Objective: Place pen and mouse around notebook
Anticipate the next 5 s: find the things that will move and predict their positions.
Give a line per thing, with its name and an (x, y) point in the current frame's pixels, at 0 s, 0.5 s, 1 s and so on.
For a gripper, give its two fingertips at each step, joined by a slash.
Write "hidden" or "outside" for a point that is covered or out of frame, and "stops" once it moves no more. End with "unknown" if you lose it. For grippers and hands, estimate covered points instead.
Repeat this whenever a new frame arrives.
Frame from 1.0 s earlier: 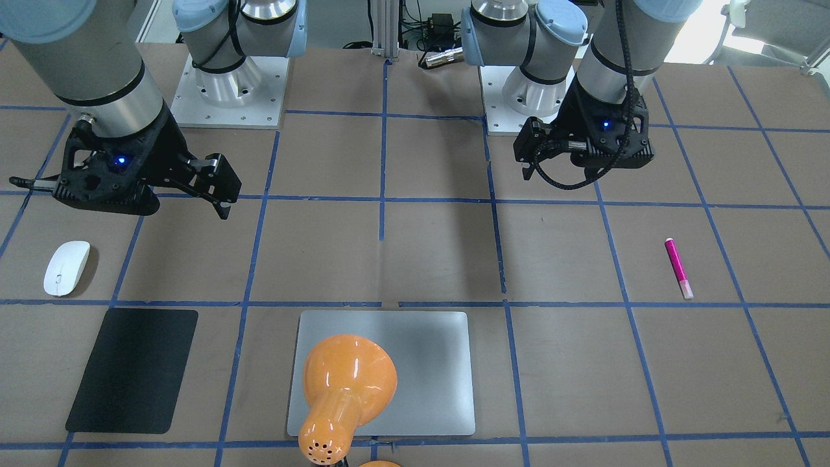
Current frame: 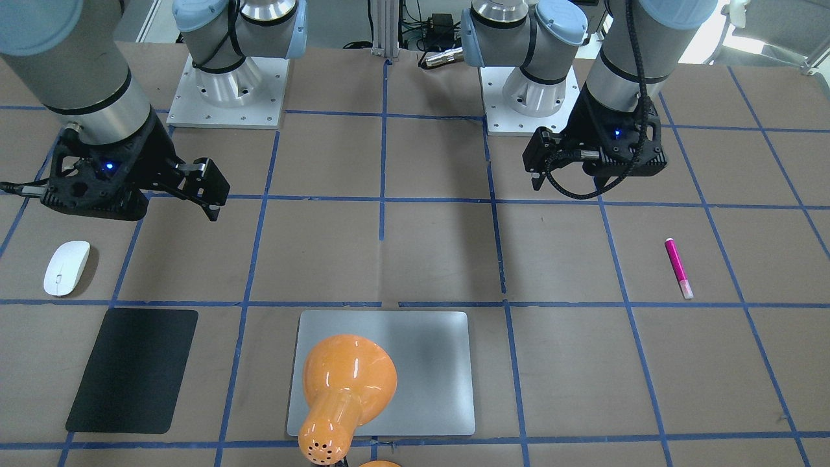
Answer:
white computer mouse: (66, 267) (66, 267) (66, 267) (66, 267) (66, 267) (66, 267) (53, 271) (65, 297) (127, 349) (141, 350) (149, 349)
pink pen: (678, 267) (678, 267) (678, 267) (678, 267) (678, 267) (678, 267) (678, 267) (684, 266) (699, 263) (677, 273) (586, 287)
robot's left gripper: (594, 187)/(538, 187) (645, 195)/(592, 200) (714, 210)/(666, 213) (718, 239)/(674, 241) (710, 251)/(670, 254) (704, 265)/(665, 266) (697, 270)/(665, 271) (684, 271)/(675, 272) (700, 267)/(692, 268) (681, 278)/(675, 282) (591, 287)/(586, 293)
robot's right gripper: (212, 216)/(147, 210) (122, 229)/(63, 226) (62, 247)/(8, 245) (79, 258)/(33, 254) (94, 258)/(51, 255) (95, 264)/(53, 261) (86, 266)/(56, 264) (71, 281)/(34, 282) (151, 339)/(117, 341) (167, 341)/(134, 342) (172, 343)/(126, 343)

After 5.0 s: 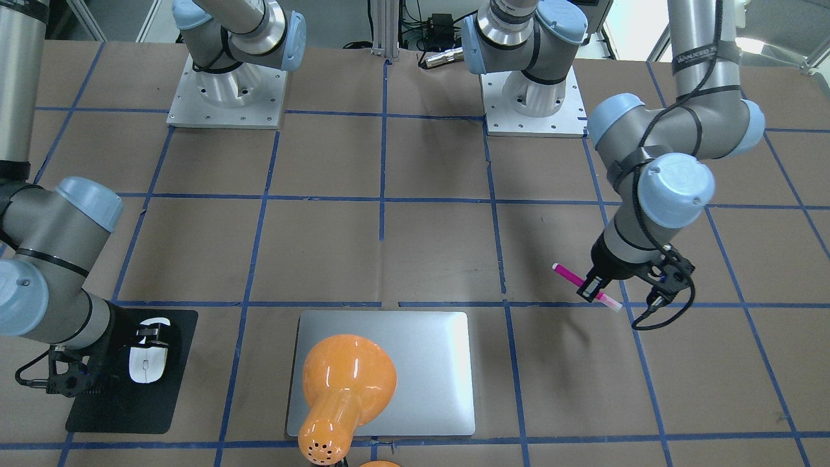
pink pen: (586, 287) (511, 278) (435, 270) (404, 268) (389, 269) (383, 264) (385, 251) (385, 242) stops
robot's left gripper: (591, 287)/(586, 293) (486, 277)/(483, 284) (434, 266)/(432, 273) (397, 263)/(396, 271) (386, 267)/(385, 275) (387, 263)/(385, 280) (408, 254)/(389, 292) (457, 269)/(418, 293) (541, 264)/(490, 274) (627, 233)/(569, 235) (611, 187)/(550, 185)
robot's right gripper: (172, 343)/(126, 343) (165, 320)/(107, 322) (170, 201)/(103, 206) (204, 191)/(135, 193) (236, 191)/(169, 194) stops

